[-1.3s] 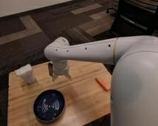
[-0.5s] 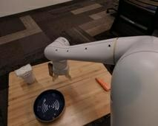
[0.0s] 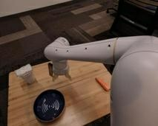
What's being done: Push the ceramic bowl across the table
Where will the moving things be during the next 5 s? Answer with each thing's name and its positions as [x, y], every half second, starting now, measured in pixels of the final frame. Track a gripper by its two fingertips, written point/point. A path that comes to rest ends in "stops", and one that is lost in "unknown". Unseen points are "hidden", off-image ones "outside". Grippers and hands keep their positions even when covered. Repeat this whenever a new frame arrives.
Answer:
dark blue ceramic bowl: [49, 106] [49, 106] [49, 106] [49, 106] [49, 106] [49, 106] [49, 106] [49, 106] [49, 106] [47, 107] [39, 110]
robot's right gripper: [55, 83]/[71, 81] [55, 83]/[71, 81] [55, 83]/[71, 81] [55, 83]/[71, 81] [56, 83]/[71, 82] [60, 87]/[75, 85] [68, 93]/[83, 89] [69, 99]/[83, 94] [67, 99]/[81, 93] [63, 101]/[77, 94] [56, 99]/[69, 91]

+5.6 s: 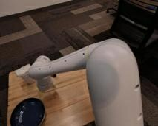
dark blue ceramic bowl: [28, 115] [27, 116] [27, 117] [26, 117] [26, 117] [24, 119] [23, 119] [23, 118] [21, 115] [24, 113] [24, 113]
robot's right gripper: [41, 101]/[53, 91] [36, 100]/[48, 87] [46, 97]/[57, 85] [45, 97]/[56, 85] [43, 100]/[53, 87] [27, 104]/[37, 89] [23, 103]/[31, 87] [30, 104]/[39, 90] [39, 102]/[50, 90] [37, 97]/[48, 84] [38, 97]/[49, 84]

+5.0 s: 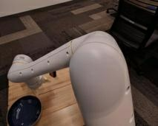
dark blue ceramic bowl: [24, 113] [24, 113] [22, 115] [20, 117] [19, 117] [19, 117] [19, 117] [19, 117] [19, 117] [20, 117] [21, 118]
robot's right gripper: [38, 97]/[49, 84] [42, 99]/[53, 87] [39, 103]/[50, 90] [20, 100]/[28, 85] [11, 99]/[18, 84] [13, 99]/[22, 83] [16, 109]/[26, 92] [30, 114]/[41, 98] [33, 115]/[44, 99] [40, 113]/[51, 99] [43, 111]/[55, 97]

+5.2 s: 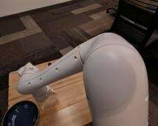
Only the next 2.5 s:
dark blue ceramic bowl: [21, 118] [21, 118] [17, 120] [9, 124] [6, 125] [6, 125]
robot's right gripper: [44, 110]/[55, 96] [44, 112]/[56, 99] [39, 113]/[50, 99] [25, 114]/[34, 98] [14, 113]/[22, 97] [15, 113]/[22, 97]

